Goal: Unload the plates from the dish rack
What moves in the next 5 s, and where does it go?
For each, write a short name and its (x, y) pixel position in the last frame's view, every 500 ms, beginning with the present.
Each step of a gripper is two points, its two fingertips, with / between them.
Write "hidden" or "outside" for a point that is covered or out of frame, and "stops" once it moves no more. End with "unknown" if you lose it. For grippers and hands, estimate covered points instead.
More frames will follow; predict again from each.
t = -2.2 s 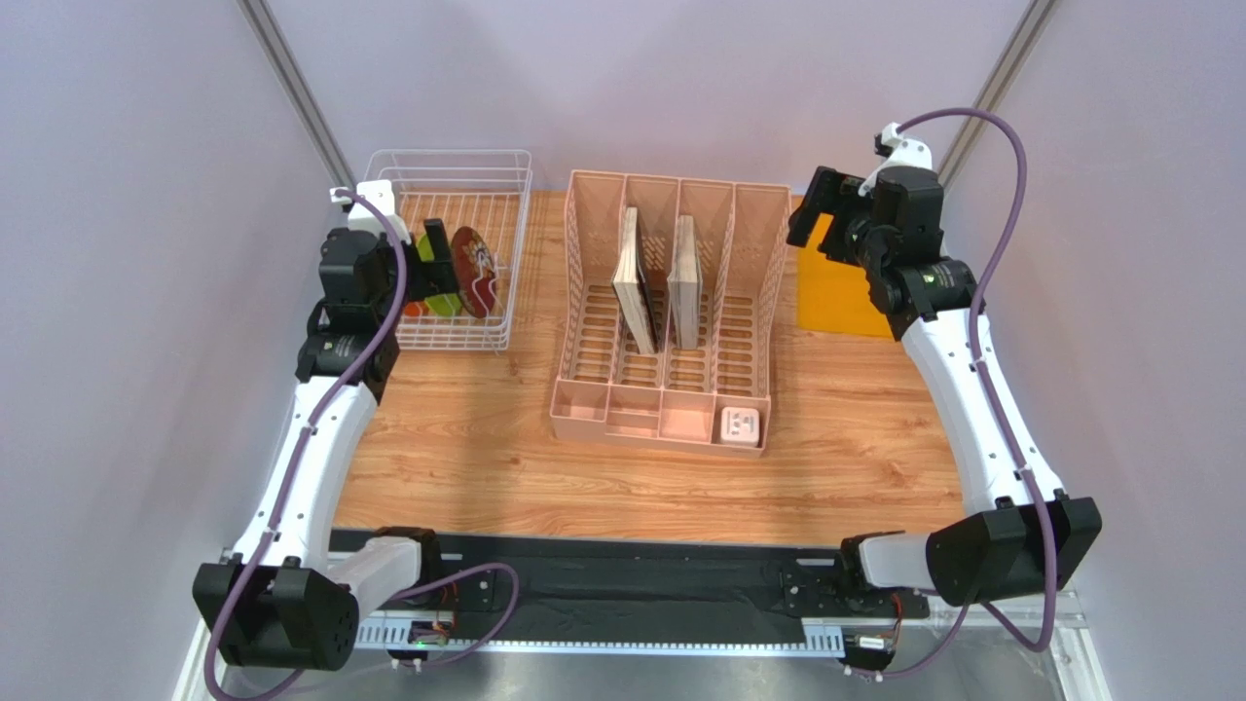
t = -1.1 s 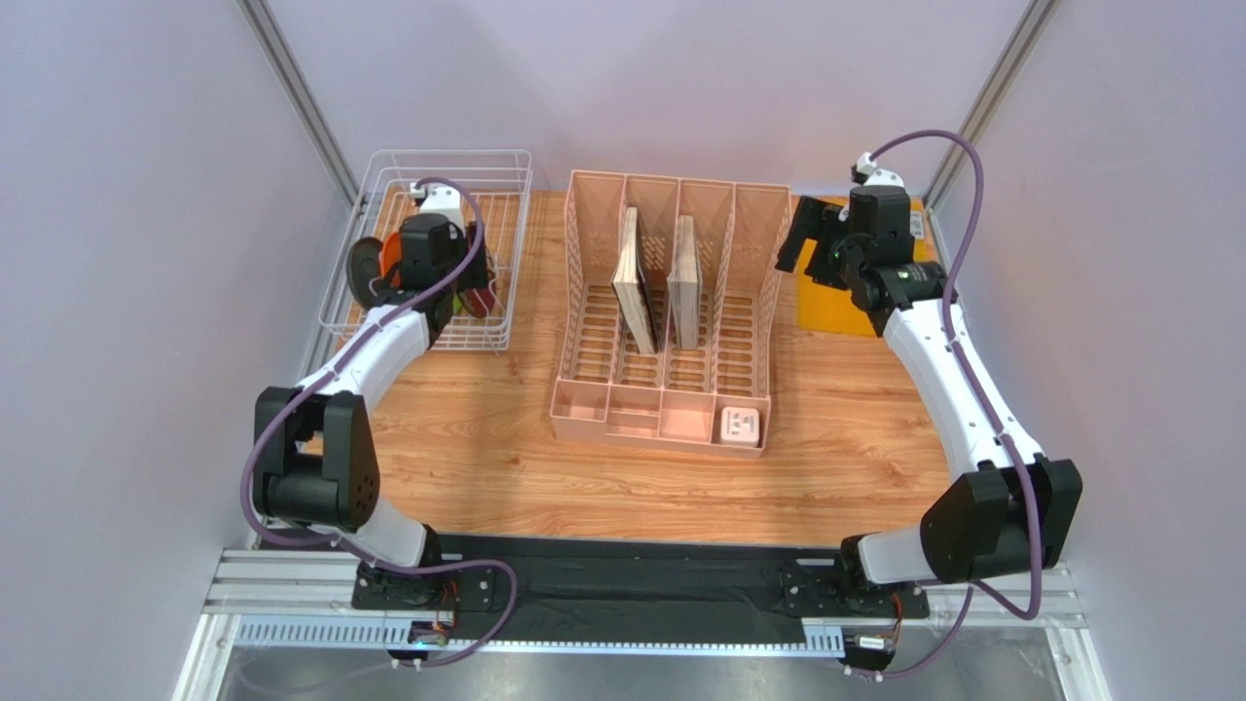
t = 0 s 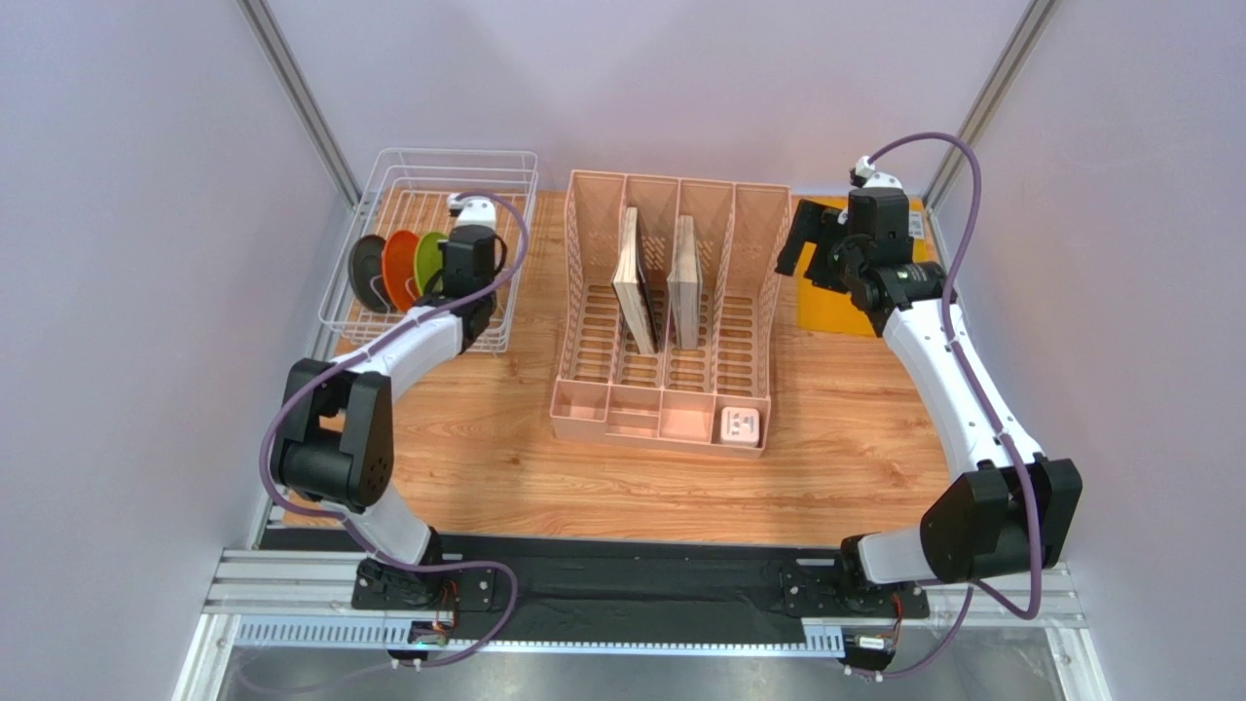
red floral plate: (477, 271) hidden (524, 257) (564, 305) (607, 334) (637, 333) (666, 332) (759, 333) (860, 349) (843, 368) (831, 373)
robot's left gripper: (461, 270)/(461, 270) (434, 231)/(434, 231) (488, 252)/(488, 252) (515, 323)/(515, 323) (570, 329)/(570, 329) (607, 331)/(607, 331) (595, 327)/(613, 330) (513, 286)/(566, 295) (431, 271)/(496, 268) (445, 284)/(506, 284) (448, 291)/(505, 287)
robot's right gripper: (783, 257)/(839, 273) (787, 254)/(843, 270) (758, 260)/(810, 269) (703, 308)/(749, 308) (663, 334)/(702, 327) (653, 341)/(678, 332) (674, 338)/(675, 338) (803, 333)/(804, 334) (893, 366)/(895, 367) (856, 376)/(857, 377) (853, 392)/(854, 393)

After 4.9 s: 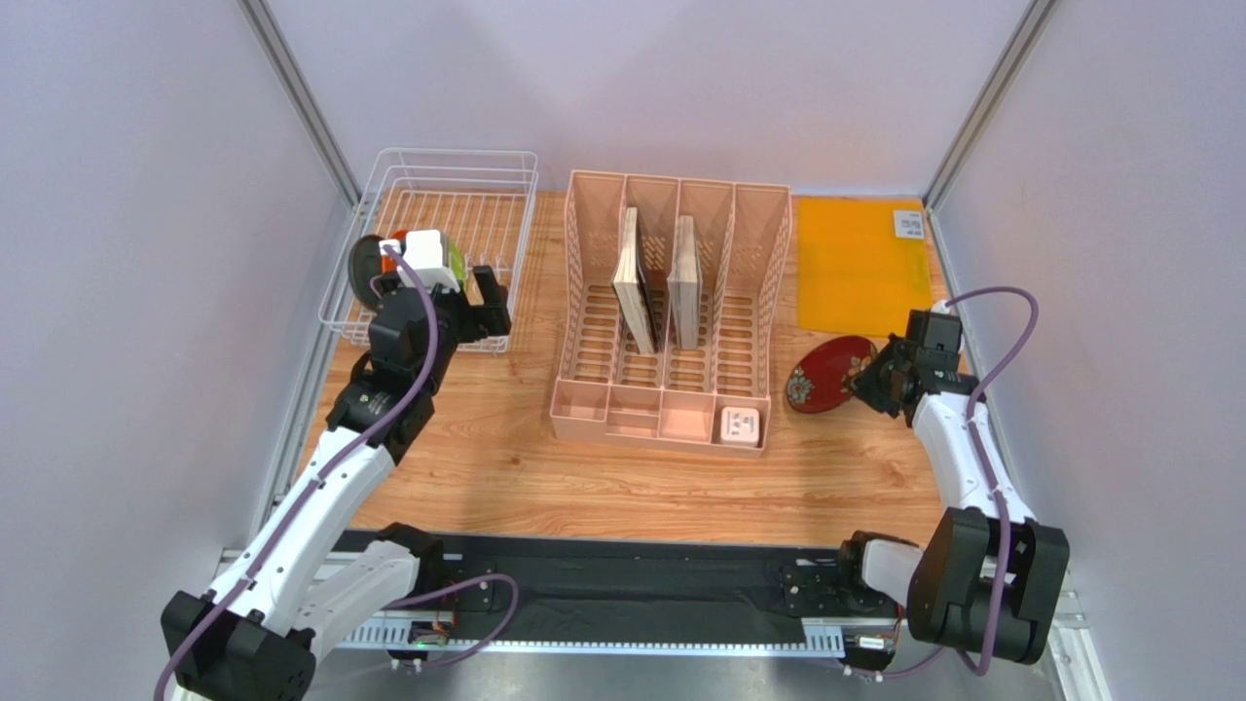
lime green plate: (438, 273) (438, 273) (438, 273) (438, 273) (438, 273) (438, 273) (438, 273) (439, 271) (437, 262) (429, 240) (474, 224)
robot's left gripper: (446, 291)/(504, 287) (459, 292)/(514, 290) (460, 294)/(515, 292) (459, 295)/(513, 292) (429, 267)/(483, 257) (403, 266)/(453, 253) (416, 270)/(456, 257) (430, 277)/(448, 271) (422, 271)/(428, 269) (411, 262)/(411, 262) (428, 239)/(428, 239)
robot's right gripper: (852, 387)/(854, 387) (853, 386)/(855, 388) (850, 386)/(856, 392) (851, 412)/(874, 435) (873, 347)/(908, 377) (874, 323)/(912, 352) (867, 326)/(905, 354) (864, 328)/(902, 356) (862, 329)/(900, 356) (860, 330)/(898, 357) (832, 307)/(880, 337)

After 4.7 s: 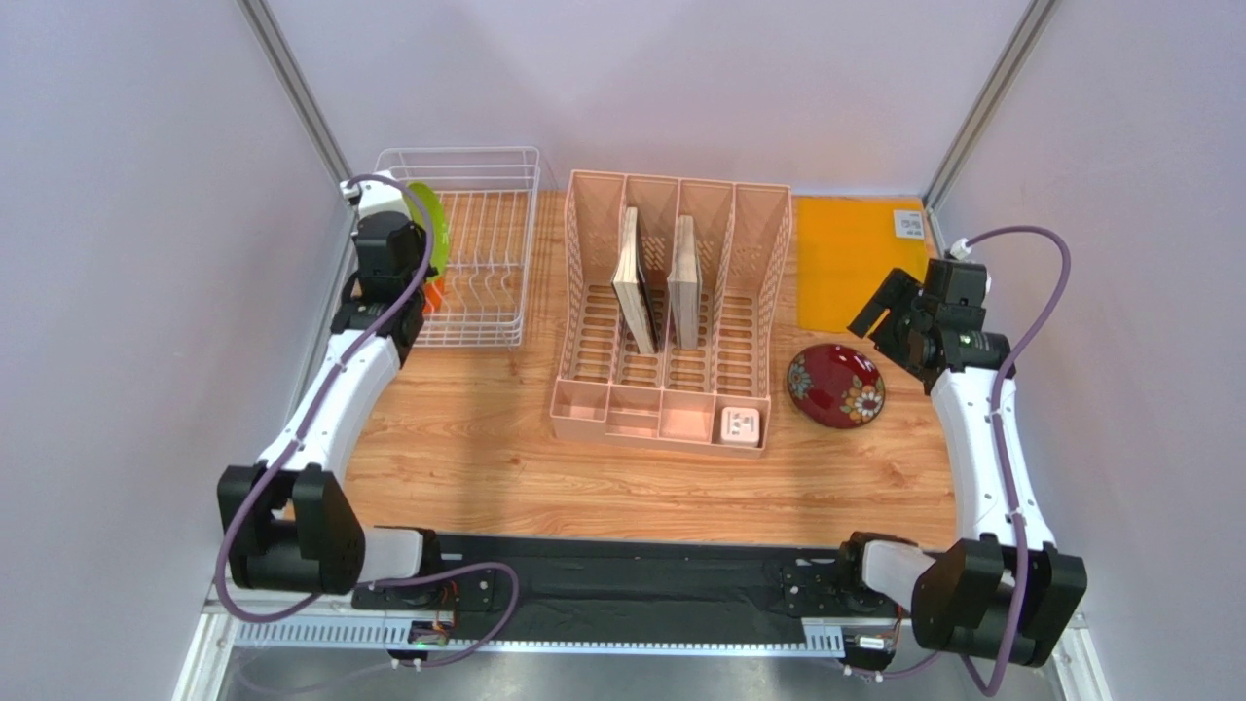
lime green plate: (426, 228) (521, 220) (605, 214) (642, 215) (657, 228) (660, 249) (771, 268) (854, 331) (851, 355) (839, 363) (836, 373)
robot's left gripper: (403, 249)/(403, 249) (485, 235)/(485, 235) (581, 227)/(581, 227) (618, 231)/(618, 231) (631, 243)/(631, 243) (632, 258)/(634, 258) (567, 244)/(611, 254) (453, 258)/(514, 259) (446, 273)/(502, 267) (453, 277)/(507, 270) (459, 281)/(512, 273)
robot's right gripper: (855, 325)/(894, 353) (812, 283)/(857, 305) (721, 261)/(759, 264) (685, 246)/(720, 239) (684, 236)/(703, 231) (692, 234)/(693, 234) (808, 257)/(808, 257) (905, 351)/(905, 352) (877, 365)/(877, 366) (869, 369)/(869, 369) (865, 379)/(868, 382)

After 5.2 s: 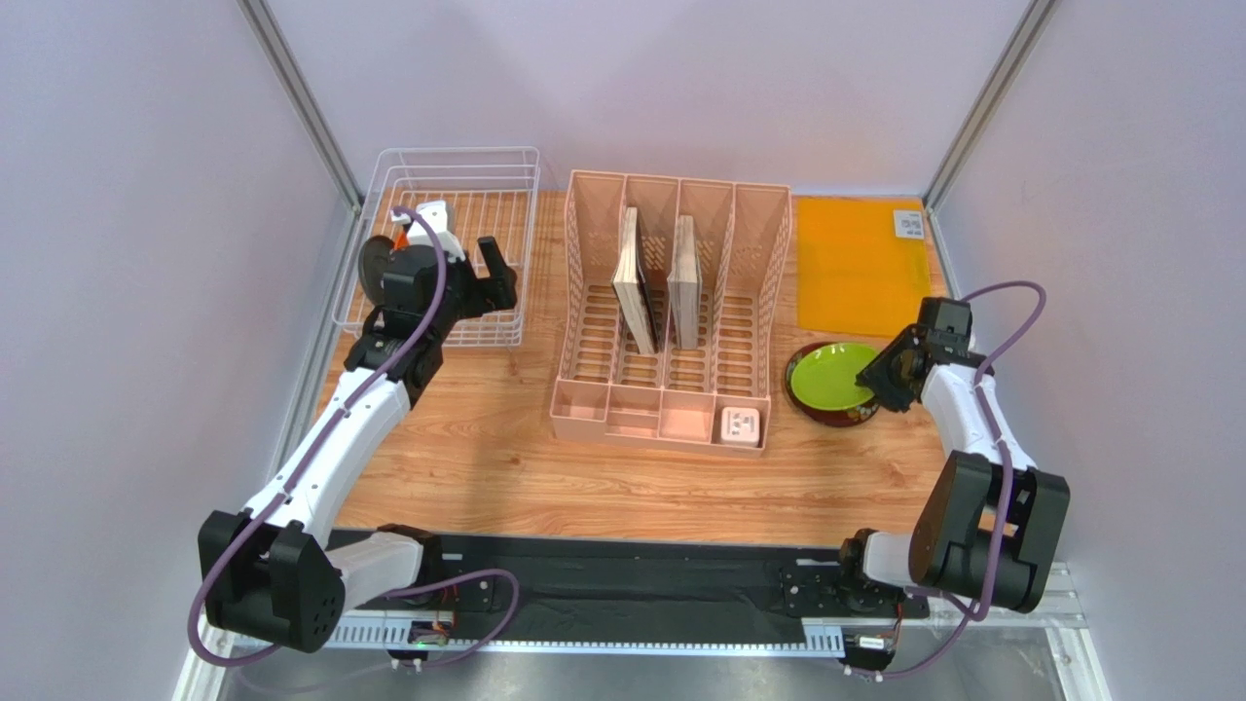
orange plate: (417, 271) (417, 271) hidden (417, 271) (418, 271) (428, 268) (417, 253) (428, 212) (547, 295) (622, 361) (655, 374)
robot's left gripper: (460, 281)/(513, 273) (455, 283)/(508, 274) (413, 279)/(466, 264) (369, 273)/(417, 251) (391, 271)/(418, 258) (407, 269)/(407, 269) (396, 253)/(396, 253) (404, 224)/(404, 224) (523, 319)/(523, 319) (593, 360)/(593, 360) (626, 371)/(626, 371)
robot's right gripper: (860, 382)/(871, 394) (851, 390)/(877, 416) (864, 340)/(896, 371) (852, 333)/(884, 362) (845, 339)/(877, 369) (844, 339)/(876, 368) (851, 331)/(885, 360) (835, 298)/(873, 325) (768, 293)/(806, 304) (706, 341)/(742, 342) (681, 364)/(697, 364)

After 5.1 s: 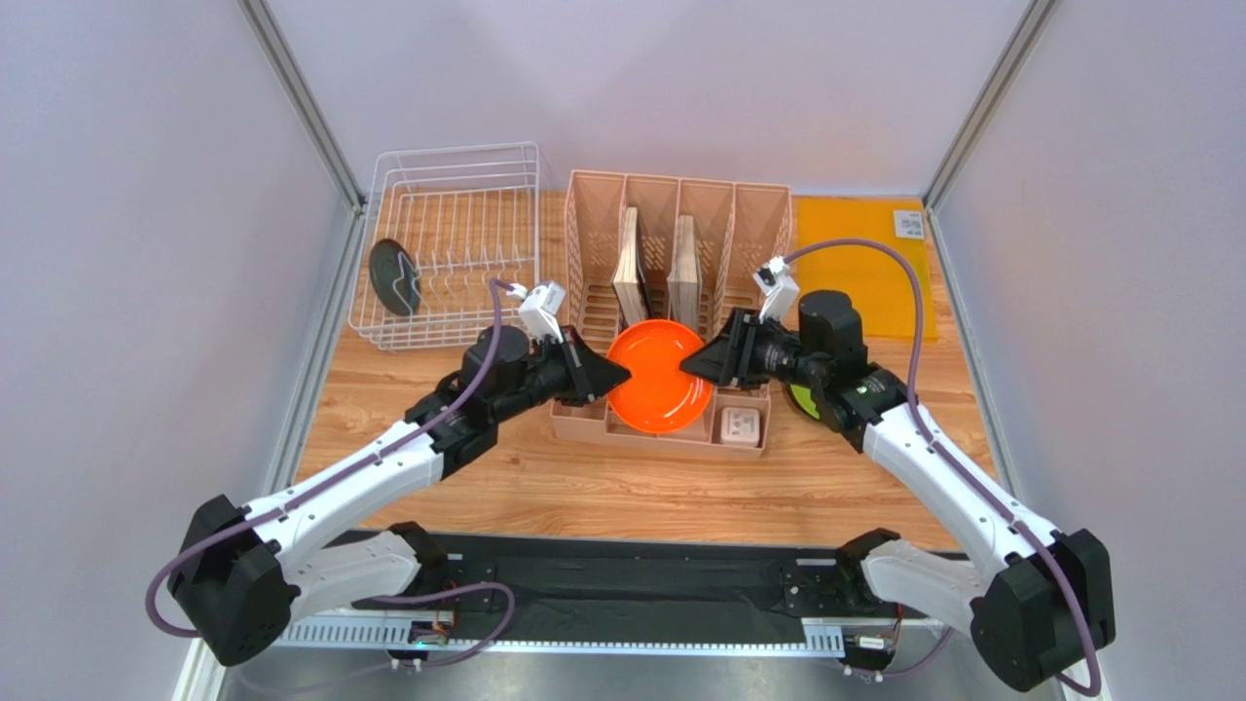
orange plate: (658, 376) (675, 372) (813, 340) (856, 361) (843, 365) (836, 374) stops
robot's left gripper: (628, 372)/(628, 372) (619, 370)/(643, 371) (525, 319)/(579, 325) (444, 300)/(506, 295) (462, 310)/(522, 307) (459, 311)/(517, 305) (420, 289)/(474, 273) (368, 274)/(418, 250) (351, 272)/(393, 248) (362, 270)/(391, 254) (374, 272)/(382, 268)
robot's right gripper: (681, 364)/(695, 364) (701, 365)/(702, 365) (869, 335)/(870, 335) (882, 380)/(883, 381) (871, 375)/(872, 376) (856, 371)/(876, 392) (846, 378)/(878, 409) (865, 343)/(899, 374) stops

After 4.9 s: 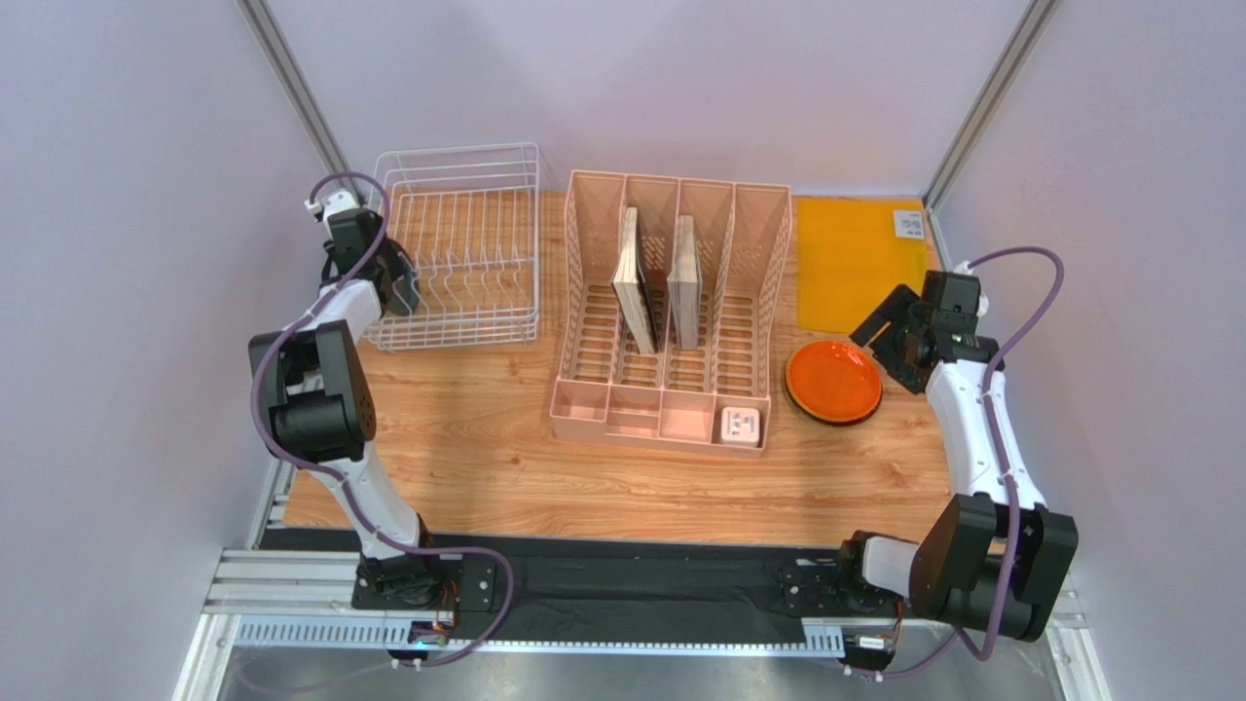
dark teal plate: (393, 276) (396, 276) (381, 250) (413, 228) (525, 283) (614, 327) (661, 337) (679, 341) (703, 335) (814, 314) (850, 347)
robot's left gripper: (369, 273)/(389, 262) (379, 271)/(387, 268) (365, 246)/(372, 244) (387, 221)/(394, 218) (521, 285)/(526, 283) (587, 314)/(592, 314) (644, 333)/(649, 333) (665, 333)/(669, 333) (666, 327)/(672, 328) (589, 306)/(635, 319) (483, 300)/(543, 302)
robot's right gripper: (857, 339)/(891, 369) (857, 339)/(891, 369) (859, 339)/(893, 369) (859, 318)/(895, 347) (813, 304)/(851, 321) (752, 336)/(784, 343) (707, 341)/(735, 344) (697, 353)/(710, 353) (710, 349)/(711, 349) (834, 325)/(838, 326) (878, 366)/(880, 368)

